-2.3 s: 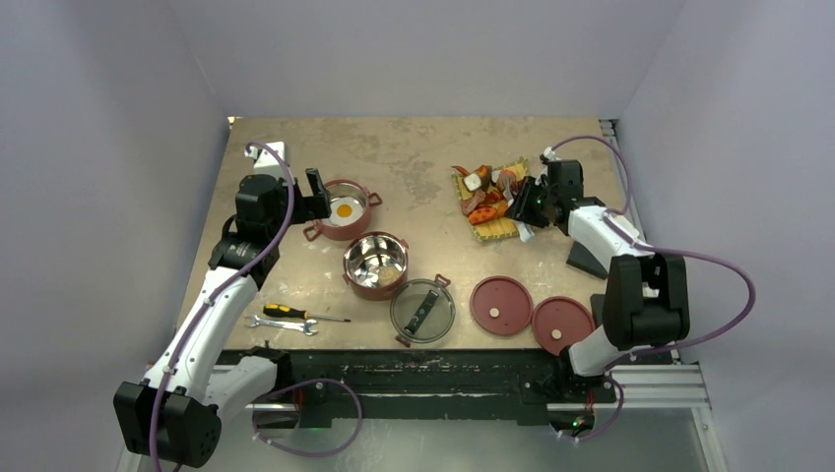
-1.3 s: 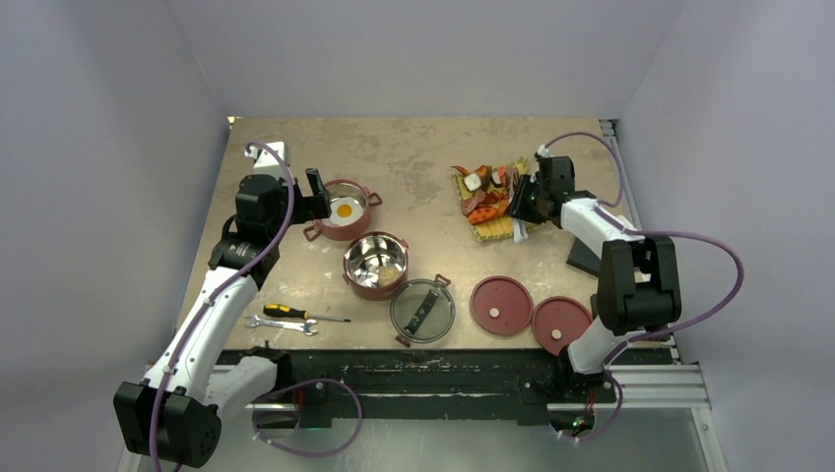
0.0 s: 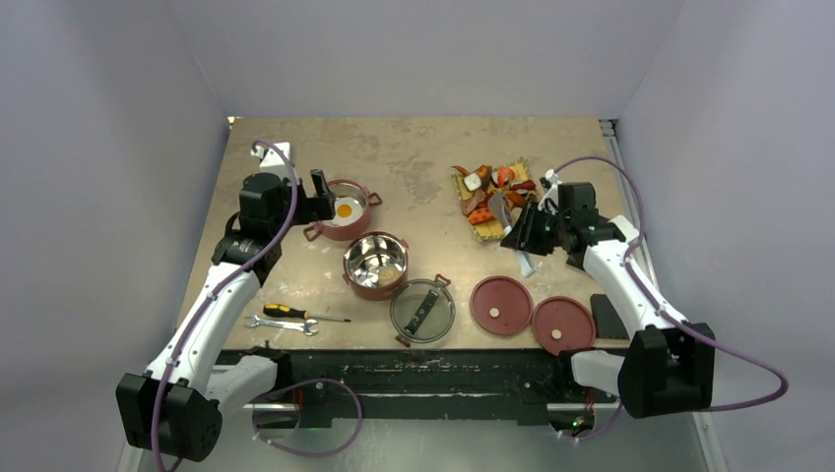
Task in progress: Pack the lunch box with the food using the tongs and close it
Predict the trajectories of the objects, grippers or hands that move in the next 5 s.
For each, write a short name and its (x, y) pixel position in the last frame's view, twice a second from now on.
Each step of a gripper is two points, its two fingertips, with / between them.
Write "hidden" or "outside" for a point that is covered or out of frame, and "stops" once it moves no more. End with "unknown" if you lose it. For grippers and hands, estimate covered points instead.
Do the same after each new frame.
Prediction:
metal tongs with white handle: (510, 235) (507, 246) (508, 248) (508, 246) (505, 243) (503, 240) (502, 236) (504, 232) (490, 232) (447, 239) (432, 256)
orange fried food piece: (481, 215) (481, 214) (481, 215) (480, 215) (480, 215) (480, 212) (479, 207) (480, 201) (460, 200) (402, 213) (386, 237)
robot's right gripper: (504, 242)/(513, 245) (495, 261)/(504, 267) (499, 255)/(506, 263) (499, 249)/(505, 258) (496, 246)/(503, 255) (495, 243)/(500, 251) (494, 239)/(499, 246) (495, 237)/(499, 244) (493, 236)/(499, 241) (442, 251)/(449, 251) (426, 275)/(433, 274)

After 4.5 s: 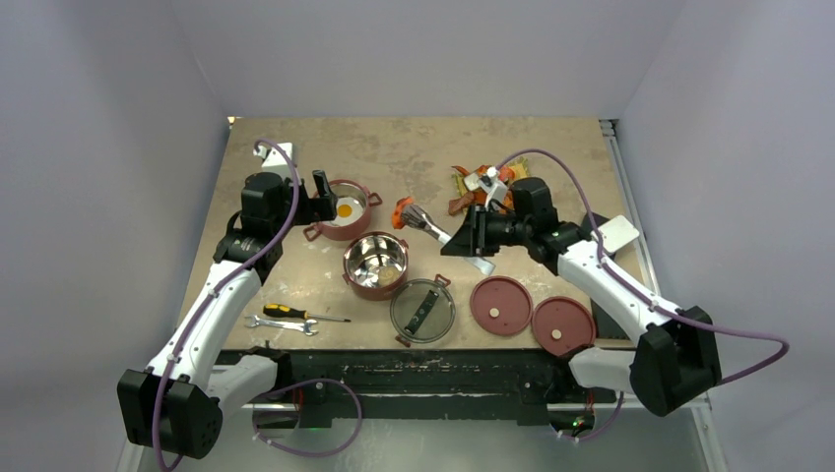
metal tongs with white handle: (447, 239) (432, 256) (428, 258) (438, 242) (447, 227) (459, 226) (471, 229) (483, 232) stops
orange fried food piece: (402, 213) (386, 237) (376, 254) (373, 263) (371, 272) stops
robot's right gripper: (443, 250)/(449, 251) (426, 275)/(433, 274) (422, 275)/(429, 273) (420, 275)/(429, 273) (431, 250)/(438, 249) (483, 247)/(492, 251) (480, 244)/(488, 249) (477, 239)/(486, 244) stops

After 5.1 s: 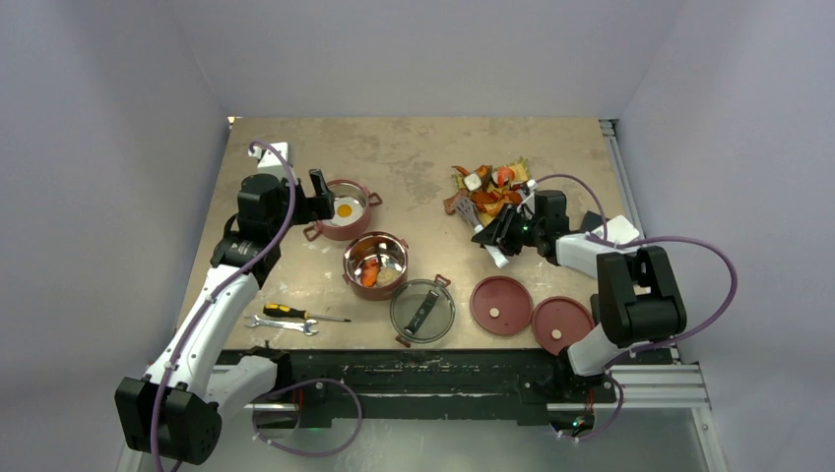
metal tongs with white handle: (481, 232) (480, 232) (477, 234) (474, 229) (471, 225) (462, 221) (443, 215) (385, 219) (376, 220) (377, 221) (410, 207)
pinkish-brown meat slice: (454, 202) (454, 202) (454, 202) (451, 200) (448, 196) (435, 190) (411, 183) (347, 194) (338, 202) (336, 214) (335, 220)
robot's right gripper: (474, 238)/(481, 243) (473, 238)/(480, 243) (470, 240)/(477, 246) (468, 236)/(475, 241) (466, 233)/(470, 236) (469, 228)/(473, 231) (436, 224)/(440, 226) (383, 231)/(388, 231) (373, 233)/(379, 234) (373, 234)/(381, 234) (389, 214)/(395, 214)

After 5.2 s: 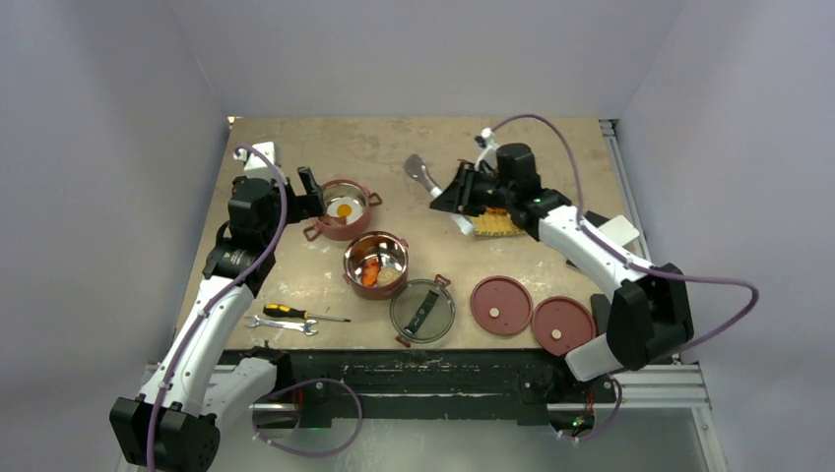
metal tongs with white handle: (438, 194) (490, 225) (512, 237) (529, 239) (536, 245) (536, 248) (535, 247) (534, 246) (535, 245) (532, 237) (495, 224)
beige dumpling: hidden (517, 215) (517, 215) (517, 215) (517, 215) (517, 215) (516, 215) (516, 214) (516, 211) (507, 197) (459, 182)
robot's right gripper: (432, 205)/(438, 206) (492, 235)/(499, 239) (501, 241)/(507, 247) (522, 245)/(530, 254) (525, 251)/(534, 261) (525, 253)/(534, 263) (524, 252)/(533, 261) (524, 252)/(531, 259) (528, 252)/(535, 258) (531, 245)/(539, 250) (488, 231)/(495, 233)

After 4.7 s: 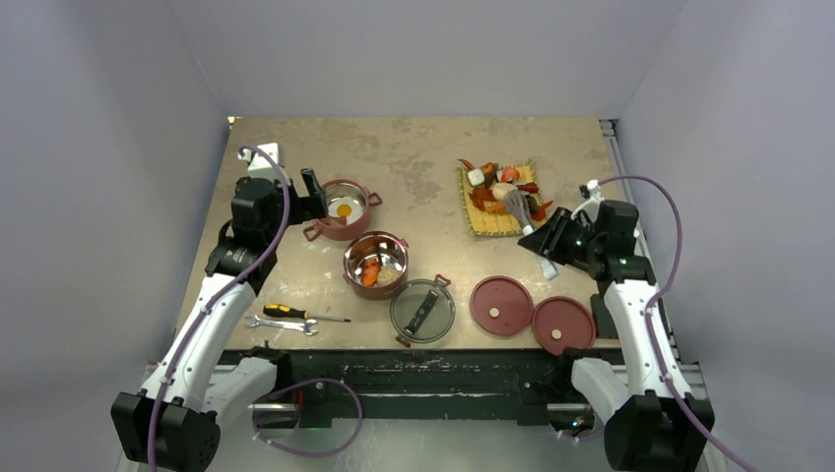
metal tongs with white handle: (530, 233) (465, 215) (404, 202) (385, 211) (377, 214) (376, 213) (435, 217) (506, 223) (537, 225) (551, 228) (548, 231)
beige dumpling: (502, 190) (421, 175) (360, 173) (346, 191) (341, 204) (343, 215) stops
robot's right gripper: (520, 241)/(527, 245) (459, 227)/(466, 227) (401, 217)/(408, 216) (377, 224)/(385, 223) (375, 225)/(384, 224) (375, 226)/(383, 224) (418, 201)/(426, 200) (508, 228)/(516, 232) (535, 230)/(546, 236) stops

